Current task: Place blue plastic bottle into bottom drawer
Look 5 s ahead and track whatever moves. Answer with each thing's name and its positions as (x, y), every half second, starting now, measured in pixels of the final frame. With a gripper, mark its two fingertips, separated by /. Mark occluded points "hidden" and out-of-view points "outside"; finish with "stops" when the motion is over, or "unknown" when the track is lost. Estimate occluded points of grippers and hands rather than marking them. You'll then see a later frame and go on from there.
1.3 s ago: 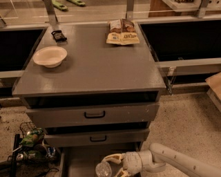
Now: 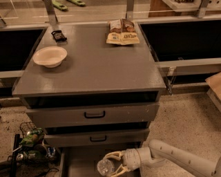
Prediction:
robot gripper: (103, 159)/(109, 176) (102, 163)/(110, 176) (103, 164)/(110, 176) (103, 162)/(108, 176) (103, 161)/(107, 176) (104, 161)/(107, 176) (104, 161)/(108, 176) (104, 161)/(107, 176) stops

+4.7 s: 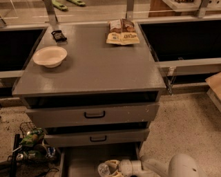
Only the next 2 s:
clear plastic bottle: (104, 170) (104, 170) (106, 171) (109, 171) (112, 171)
robot gripper: (104, 163)/(107, 176) (104, 163)/(107, 176) (104, 161)/(108, 176) (105, 158)/(110, 176) (106, 155)/(111, 176)

